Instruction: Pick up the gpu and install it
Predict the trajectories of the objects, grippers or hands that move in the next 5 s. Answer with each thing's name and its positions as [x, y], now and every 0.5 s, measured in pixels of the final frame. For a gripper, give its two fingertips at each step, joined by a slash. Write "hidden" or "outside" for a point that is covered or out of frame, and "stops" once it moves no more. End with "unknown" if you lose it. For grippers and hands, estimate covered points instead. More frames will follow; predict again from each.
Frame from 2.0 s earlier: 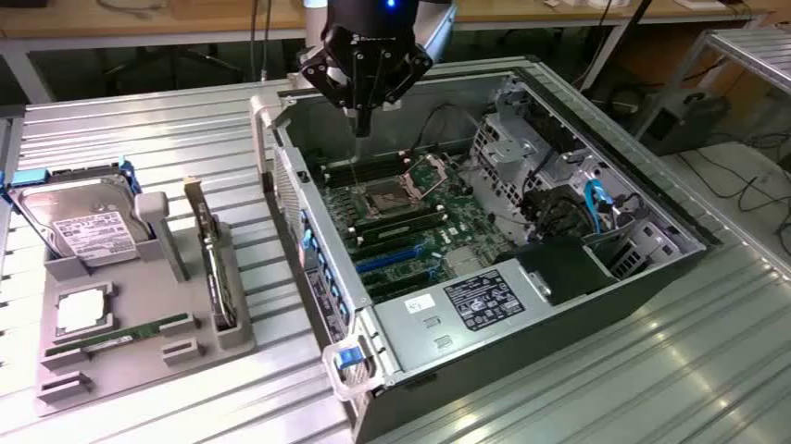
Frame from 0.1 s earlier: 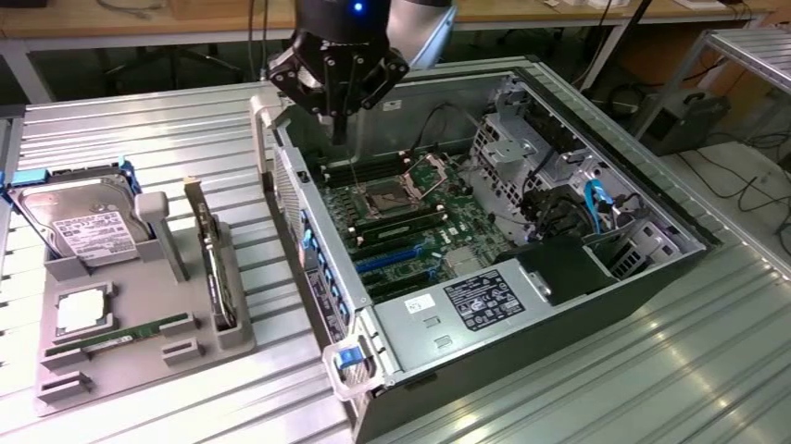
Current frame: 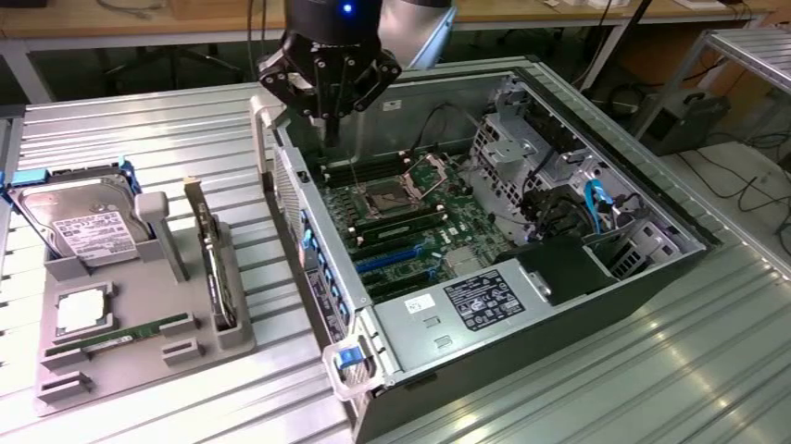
gripper: [334, 141]/[333, 142] [308, 151]/[308, 151] [282, 162]/[281, 162] [252, 173]/[251, 173] [222, 185]/[222, 185] [198, 198]/[197, 198] [197, 198]/[196, 199] [197, 198]/[196, 199] [198, 198]/[196, 199] [212, 197]/[182, 201] [214, 204]/[184, 209]

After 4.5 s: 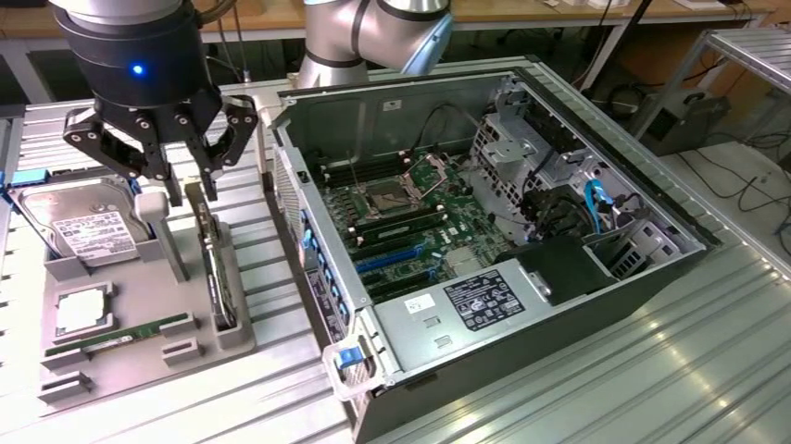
gripper: [212, 197]/[182, 201] [214, 204]/[184, 209] [216, 211]/[187, 216] [218, 219]/[189, 224] [219, 225]/[191, 230] [220, 231]/[192, 237] [218, 241]/[191, 247] [218, 243]/[191, 248] [218, 244]/[192, 249] [218, 247]/[192, 252] [220, 252]/[194, 257]

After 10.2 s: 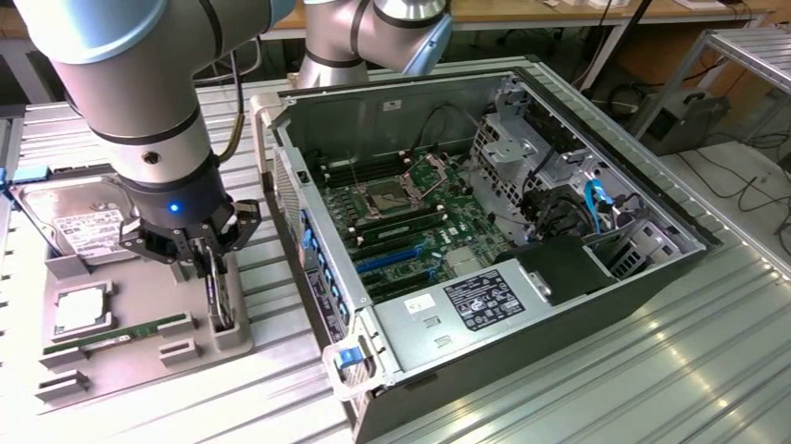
graphics card: [211, 265] [211, 265] [211, 265] [212, 263] [212, 261] [211, 259] [209, 253] [207, 247] [204, 236] [202, 222] [201, 208]
gripper: [223, 270]/[206, 273] [222, 270]/[207, 273] [222, 269]/[207, 273] [221, 268]/[206, 273] [221, 267]/[206, 271] [221, 264]/[206, 268] [220, 259]/[205, 264] [218, 253]/[203, 258] [215, 242]/[199, 246] [211, 227]/[195, 231] [211, 214]/[194, 218]

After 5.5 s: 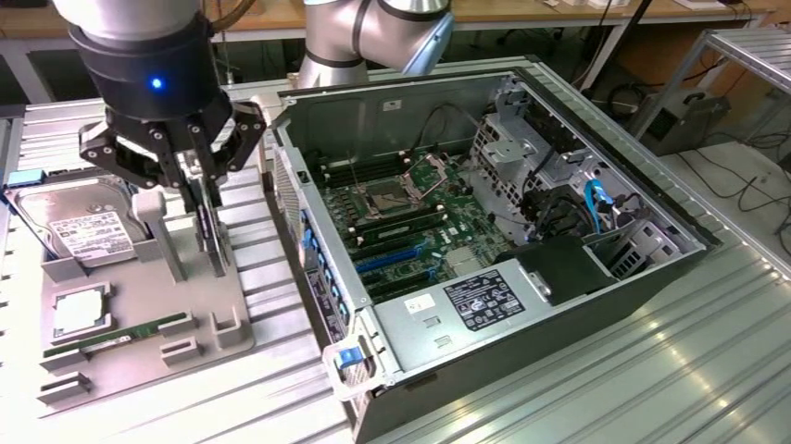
graphics card: [204, 196] [214, 178] [224, 163] [243, 154] [267, 148] [294, 143] [331, 140] [362, 140] [388, 142] [413, 144] [439, 147]
gripper: [215, 200]/[197, 205] [223, 186]/[203, 190] [233, 169]/[212, 173] [247, 153]/[226, 157] [271, 143]/[250, 146] [299, 137]/[279, 140] [337, 131]/[318, 134] [362, 130]/[344, 132] [388, 133]/[372, 135] [416, 139]/[401, 141] [442, 144]/[428, 146]

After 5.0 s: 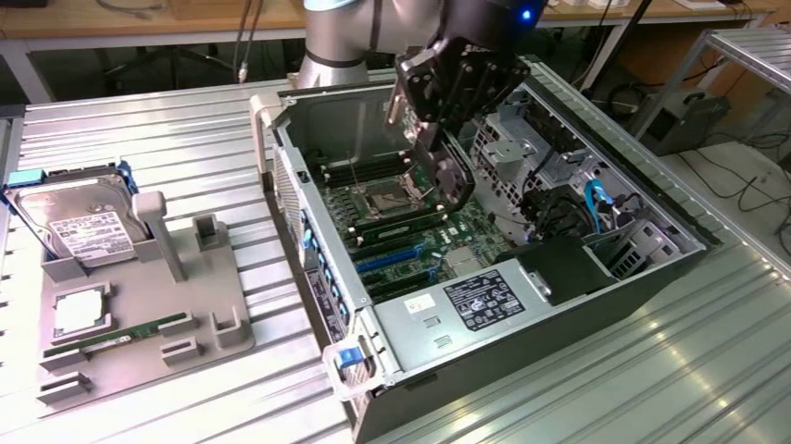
graphics card: [439, 147] [453, 150] [460, 152] [460, 152] [460, 152] [460, 152] [459, 152] [458, 152] stops
gripper: [442, 144]/[428, 146] [462, 148]/[450, 151] [465, 149]/[452, 151] [465, 149]/[452, 151] [465, 149]/[452, 151] [465, 149]/[452, 152] [464, 150]/[452, 153] [463, 150]/[452, 155] [462, 151]/[453, 157] stops

